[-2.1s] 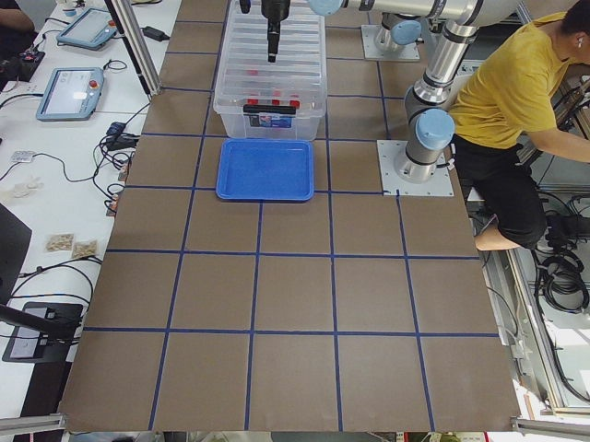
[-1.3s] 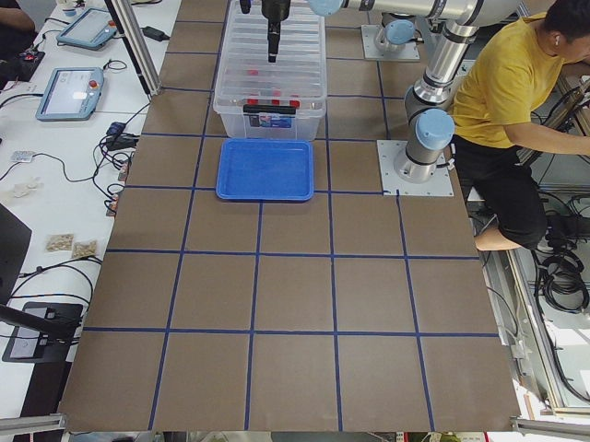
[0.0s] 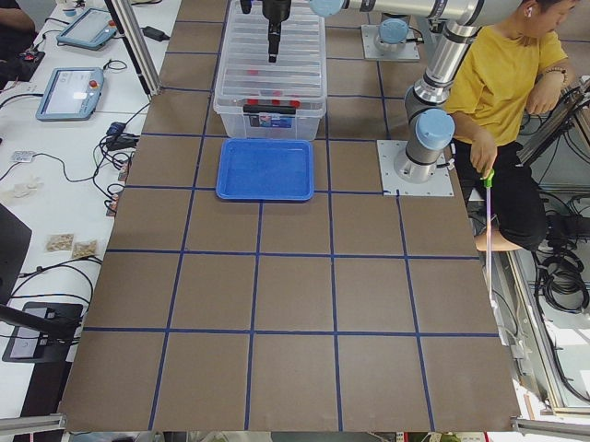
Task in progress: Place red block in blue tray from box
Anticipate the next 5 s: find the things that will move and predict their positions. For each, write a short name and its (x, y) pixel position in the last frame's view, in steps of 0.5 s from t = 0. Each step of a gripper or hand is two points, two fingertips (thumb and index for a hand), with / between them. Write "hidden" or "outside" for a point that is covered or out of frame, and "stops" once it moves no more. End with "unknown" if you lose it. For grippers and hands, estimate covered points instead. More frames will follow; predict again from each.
clear plastic box lid: (273, 44) (273, 42) (273, 40) (273, 37) (274, 34) (274, 31) (274, 29) (275, 27) (275, 24) stops
green-handled grabber stick: (490, 240) (490, 237) (491, 234) (496, 243) (501, 251) (503, 252) (501, 246) (500, 241) stops
hand (person's right) on the left: (491, 168)/(485, 178) (495, 170)/(488, 179) (499, 170)/(492, 179) (516, 142)/(515, 146) (534, 114)/(537, 113) (542, 101)/(548, 99) (543, 101)/(549, 102) stops
hand (person's left) on the right: (528, 107)/(533, 114) (515, 139)/(518, 147) (501, 169)/(503, 178) (494, 171)/(498, 179) (487, 173)/(494, 180) (485, 175)/(493, 182) (490, 177)/(496, 186) stops
robot's left gripper: (272, 63)/(273, 44) (273, 62)/(273, 43) (272, 62)/(273, 43) (274, 62)/(275, 44) (273, 65)/(274, 46) (274, 66)/(276, 48) (276, 67)/(280, 49) (275, 74)/(285, 59) (274, 72)/(288, 59) (269, 72)/(289, 63) (267, 79)/(292, 75)
robot's right gripper: (279, 6)/outside (278, 5)/outside (278, 2)/outside (278, 0)/outside outside outside outside outside outside stops

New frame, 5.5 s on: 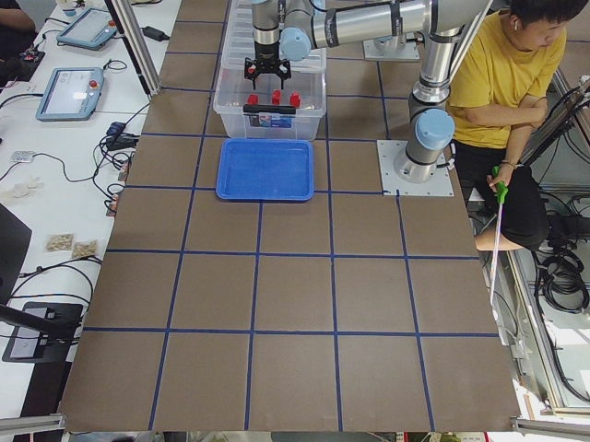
hand (person's right) on the left: (540, 101)/(547, 105) (543, 102)/(550, 108) (542, 105)/(548, 111) (537, 109)/(542, 116) stops
robot's left gripper: (256, 89)/(281, 89) (248, 100)/(272, 100) (252, 109)/(275, 108) (260, 114)/(283, 113) (262, 116)/(284, 115) (264, 118)/(286, 117) (266, 121)/(288, 120) (266, 123)/(288, 122) (266, 124)/(284, 123) (266, 122)/(280, 122) (258, 108)/(272, 109)

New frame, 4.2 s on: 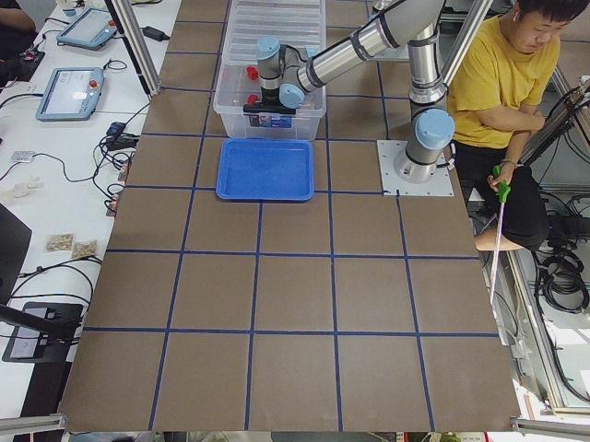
red block: hidden (265, 104) (263, 105) (260, 107) (257, 111) (263, 138) (269, 166) stops
robot's left gripper: (268, 124)/(282, 124) (262, 118)/(276, 118) (256, 101)/(271, 102) (253, 88)/(269, 88) (249, 116)/(266, 115) (256, 149)/(275, 148) (256, 154)/(278, 152) (248, 122)/(272, 117) (251, 73)/(271, 61) (268, 60)/(276, 41) (288, 60)/(287, 41)

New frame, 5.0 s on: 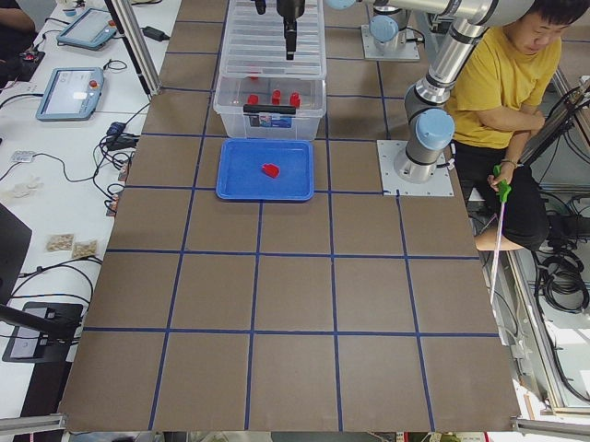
clear plastic box lid: (275, 28) (274, 33) (274, 38) (273, 43) (273, 48) stops
robot's left gripper: (289, 60)/(288, 41) (283, 62)/(281, 43) (273, 69)/(271, 50) stops
robot's right gripper: outside outside outside outside (277, 3)/outside outside outside outside outside outside outside

